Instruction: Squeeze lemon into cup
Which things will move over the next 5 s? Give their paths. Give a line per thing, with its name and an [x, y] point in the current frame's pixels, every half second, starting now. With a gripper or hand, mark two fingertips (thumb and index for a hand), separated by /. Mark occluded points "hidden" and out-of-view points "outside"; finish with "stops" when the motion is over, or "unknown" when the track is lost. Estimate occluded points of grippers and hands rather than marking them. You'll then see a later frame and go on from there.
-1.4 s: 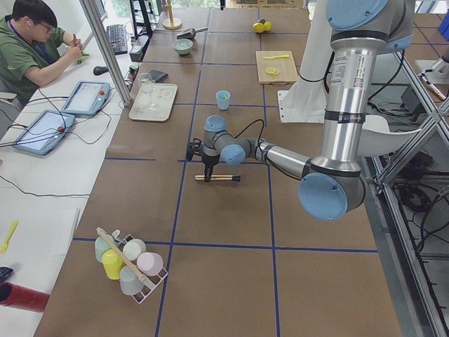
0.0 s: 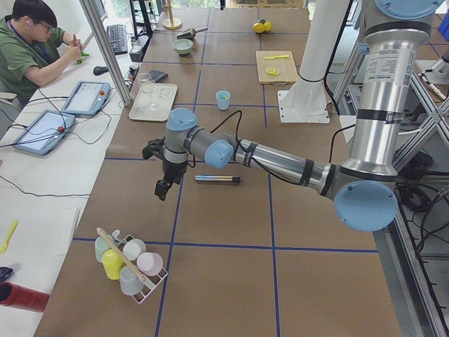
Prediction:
human hand on the left: [74, 35]/[81, 43] [74, 36]/[81, 43] [75, 36]/[81, 43] [75, 36]/[81, 43] [75, 37]/[81, 44] [76, 39]/[82, 47] [69, 35]/[74, 40] [57, 27]/[60, 24] [44, 19]/[45, 8] stops
human hand on the right: [76, 46]/[81, 50] [76, 46]/[81, 50] [76, 46]/[81, 50] [76, 46]/[81, 50] [78, 49]/[84, 52] [81, 52]/[88, 54] stops
robot's left gripper: [163, 200]/[177, 185] [184, 241]/[194, 218] [196, 254]/[204, 229] [200, 255]/[208, 230] [198, 252]/[206, 227] [198, 251]/[206, 226] [197, 250]/[205, 225] stops

